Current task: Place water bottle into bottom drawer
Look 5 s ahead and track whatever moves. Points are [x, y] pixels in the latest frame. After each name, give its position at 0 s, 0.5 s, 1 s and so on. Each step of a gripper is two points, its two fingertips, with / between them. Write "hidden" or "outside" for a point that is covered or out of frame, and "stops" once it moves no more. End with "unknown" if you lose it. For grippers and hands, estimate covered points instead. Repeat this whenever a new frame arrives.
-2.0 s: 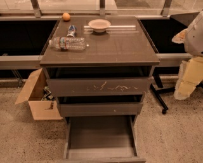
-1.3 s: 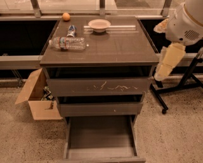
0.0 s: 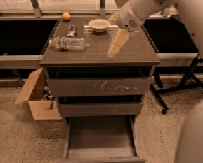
clear plastic water bottle: [69, 43] [69, 43] [69, 43] [69, 43] [69, 43] [69, 43] [66, 45] [64, 42] [66, 35] [72, 31] [74, 35]
robot gripper with yellow fingers: [110, 56]/[109, 20] [97, 55]/[94, 23] [88, 54]/[86, 25] [81, 54]/[81, 27] [77, 55]/[77, 29] [74, 56]/[74, 33] [71, 55]/[72, 39] [71, 51]/[71, 37] [74, 43]/[74, 30] [83, 42]/[82, 27] [87, 46]/[85, 31]

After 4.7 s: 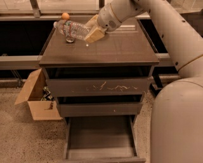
clear plastic water bottle: [74, 30] [74, 38] [74, 47] [75, 58] [77, 74] [82, 89] [93, 102] [103, 114] [108, 119] [111, 124] [114, 131]
robot gripper with yellow fingers: [86, 41]/[85, 26] [87, 48]/[85, 33] [89, 56]/[85, 41] [90, 66]/[86, 51] [92, 83]/[88, 67] [97, 98]/[93, 82] [107, 110]/[102, 95] [118, 122]/[111, 107] [122, 128]/[116, 113] [124, 133]/[119, 119] [125, 139]/[121, 126]

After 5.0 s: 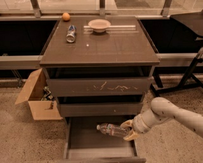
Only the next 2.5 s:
robot gripper with yellow fingers: [125, 139]/[121, 126] [124, 142]/[120, 130] [123, 141]/[120, 129] [122, 138]/[119, 127] [120, 136]/[118, 126] [120, 138]/[117, 127]

